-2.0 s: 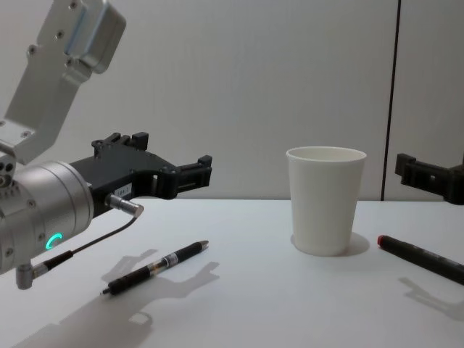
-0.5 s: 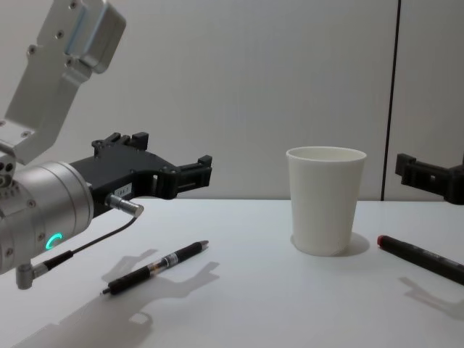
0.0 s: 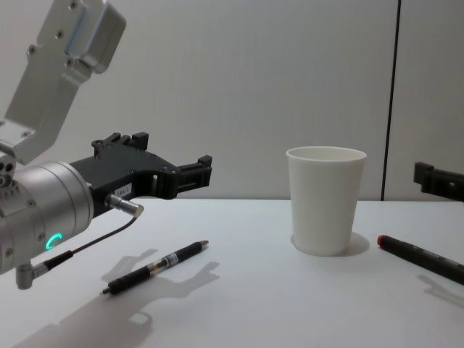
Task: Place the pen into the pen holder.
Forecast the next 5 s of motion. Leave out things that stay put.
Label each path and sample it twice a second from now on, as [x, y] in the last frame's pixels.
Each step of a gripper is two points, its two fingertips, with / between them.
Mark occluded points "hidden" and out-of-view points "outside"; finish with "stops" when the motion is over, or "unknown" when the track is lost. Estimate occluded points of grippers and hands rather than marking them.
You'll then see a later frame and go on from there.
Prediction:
right gripper: [420, 172]/[463, 168] [431, 194]/[463, 190] [414, 219]/[463, 212] [411, 239]/[463, 224] [409, 249]/[463, 234] [405, 258]/[462, 243] [402, 263]/[459, 248] [401, 265]/[458, 250] [402, 266]/[457, 251] [406, 265]/[452, 253] [421, 263]/[435, 258]

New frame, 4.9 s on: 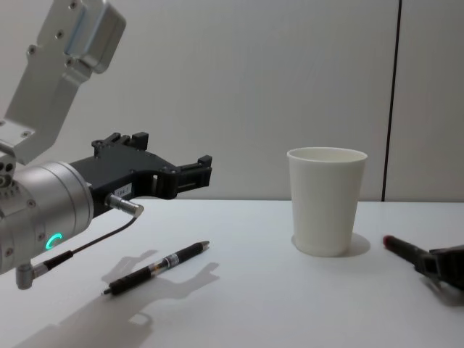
black marker with red ends: [428, 263] [429, 263] [431, 222] [432, 181] [422, 113] [404, 54] [361, 48] [337, 56] [327, 72] [318, 90] [312, 104]
right gripper: [420, 263]/[435, 258] [421, 263]/[434, 259] [421, 218]/[434, 215] [420, 173]/[434, 171] [408, 102]/[421, 100] [389, 41]/[402, 38] [348, 37]/[361, 35] [325, 44]/[339, 41] [314, 61]/[329, 57] [304, 80]/[320, 75] [298, 94]/[314, 89]

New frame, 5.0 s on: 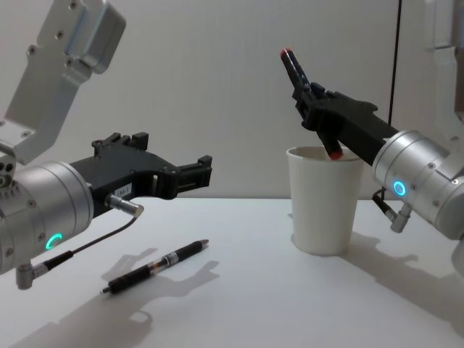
black marker with red ends: [312, 104] [311, 154] [313, 171] [314, 178] stops
left gripper: [144, 141]/[206, 165] [144, 141]/[206, 165] [144, 141]/[206, 165] [144, 141]/[206, 165] [144, 141]/[206, 165] [144, 141]/[206, 165] [144, 141]/[206, 165] [144, 141]/[206, 165] [143, 144]/[205, 167] [141, 158]/[203, 181] [135, 176]/[196, 197]
right gripper: [298, 94]/[314, 89] [290, 94]/[316, 94] [282, 93]/[328, 95] [301, 79]/[357, 86] [344, 61]/[402, 75] [356, 78]/[415, 89] [378, 119]/[442, 122] [396, 152]/[462, 148] [402, 164]/[463, 159] stops

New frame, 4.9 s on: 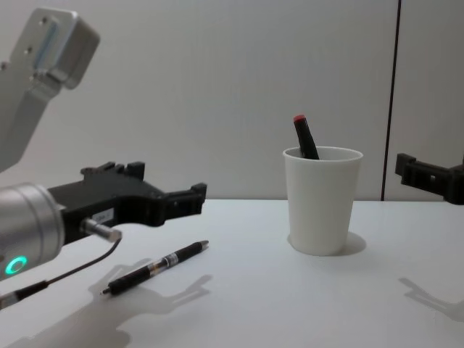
left gripper: [139, 170]/[201, 192] [119, 196]/[178, 217] [113, 215]/[168, 234] [105, 230]/[156, 249] [103, 242]/[152, 261] [111, 250]/[160, 269] [110, 256]/[159, 276] [113, 258]/[157, 277] [118, 260]/[153, 275] [124, 262]/[149, 274] [129, 264]/[148, 273]

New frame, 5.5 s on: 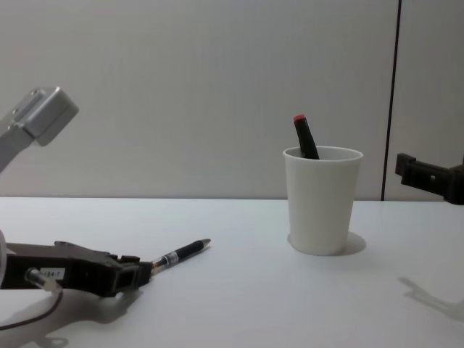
black and silver ballpoint pen: [157, 266] [150, 234] [154, 183] [191, 146] [235, 114] [268, 103] [282, 102] [299, 101] [317, 101] [326, 103] [328, 103]
left gripper: [135, 265]/[146, 272] [130, 235]/[142, 241] [132, 187]/[146, 193] [167, 152]/[181, 159] [209, 122]/[222, 129] [240, 113]/[253, 120] [254, 111]/[268, 118] [270, 111]/[283, 119] [286, 111]/[299, 119] [296, 114]/[309, 122] [297, 114]/[310, 122]
right gripper: [402, 164]/[463, 159] [402, 164]/[463, 159] [402, 164]/[463, 159] [402, 164]/[463, 159] [402, 164]/[463, 159] [402, 164]/[463, 159] [402, 164]/[463, 159] [402, 164]/[463, 159] [402, 164]/[463, 159] [401, 162]/[463, 157] [403, 141]/[457, 149]

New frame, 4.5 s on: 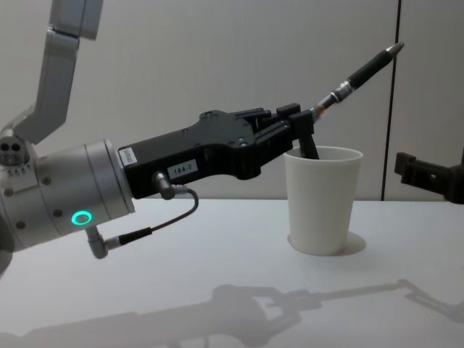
right gripper: [401, 162]/[463, 157] [403, 141]/[457, 149] [405, 119]/[450, 141] [405, 93]/[439, 131] [399, 66]/[420, 120] [381, 59]/[396, 119] [370, 49]/[382, 111] [359, 38]/[368, 103] [351, 32]/[361, 99] [344, 30]/[355, 96] [341, 34]/[353, 98]

